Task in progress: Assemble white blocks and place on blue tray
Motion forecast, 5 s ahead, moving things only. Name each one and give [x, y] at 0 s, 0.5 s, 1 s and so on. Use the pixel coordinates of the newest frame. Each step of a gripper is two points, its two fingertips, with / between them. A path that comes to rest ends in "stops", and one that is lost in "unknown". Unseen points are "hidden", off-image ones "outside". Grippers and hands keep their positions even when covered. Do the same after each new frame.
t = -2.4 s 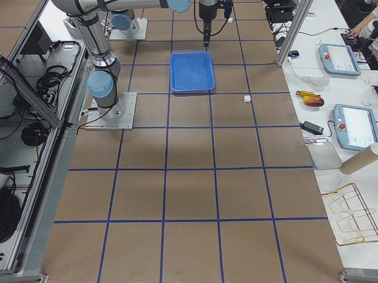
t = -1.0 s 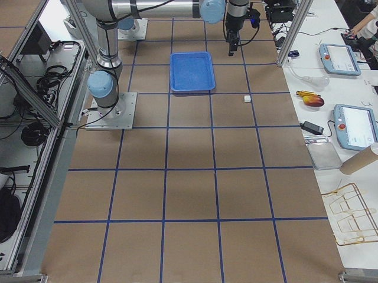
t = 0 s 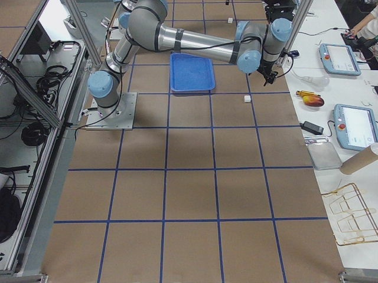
white block: [230, 20] [230, 20] [230, 20] [230, 20] [230, 19] [229, 16] [221, 26] [213, 38] [204, 55] hidden hidden
robot's left gripper: [230, 1]/[228, 7] [232, 12]/[229, 18] [233, 17]/[230, 22] [232, 19]/[230, 24] [231, 19]/[231, 21] [229, 16]/[229, 18] [224, 24]/[224, 27] [213, 36]/[214, 40] [203, 54]/[204, 57] [195, 63]/[196, 66] [192, 66]/[193, 70]
robot's right gripper: [251, 75]/[265, 85] [249, 89]/[265, 94] [241, 95]/[257, 96] [240, 95]/[255, 97] [241, 95]/[256, 96] [240, 97]/[255, 97] [240, 97]/[253, 97] [241, 97]/[252, 97] [242, 98]/[252, 98] [245, 98]/[251, 98] [242, 91]/[248, 91]

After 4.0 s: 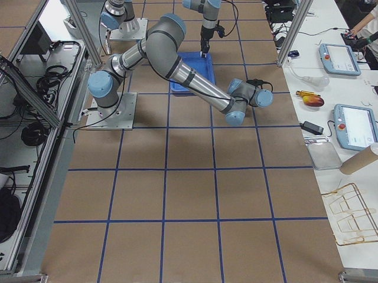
robot's left gripper: [203, 54]/[204, 57] [195, 63]/[196, 66] [192, 66]/[193, 70] [191, 68]/[192, 71] [190, 69]/[190, 73] [189, 67]/[190, 73] [195, 54]/[197, 62] [206, 28]/[206, 37] [211, 9]/[211, 17] [211, 3]/[211, 11] outside/[211, 8]
robot's right gripper: [242, 98]/[252, 98] [245, 98]/[251, 98] [242, 91]/[248, 91] [225, 81]/[231, 81] [205, 76]/[211, 76] [193, 77]/[199, 77] [188, 79]/[193, 79] [189, 75]/[194, 76] [189, 73]/[194, 73] stops

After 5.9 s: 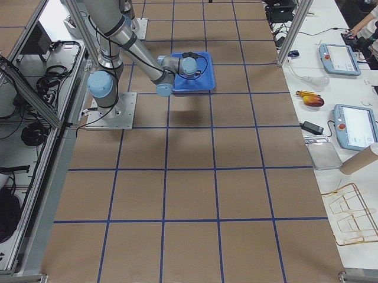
robot's left gripper: outside/[211, 4] outside/[211, 4] outside/[210, 2] outside/[210, 1] outside/[210, 1] outside/[210, 0] outside outside stops
robot's right gripper: [187, 74]/[192, 74] [187, 74]/[192, 74] [187, 74]/[192, 75] [188, 75]/[193, 75] [185, 74]/[196, 75] [189, 72]/[203, 75] [199, 66]/[213, 70] [203, 48]/[216, 56] [203, 35]/[212, 46] [205, 33]/[206, 45] [206, 31]/[206, 42]

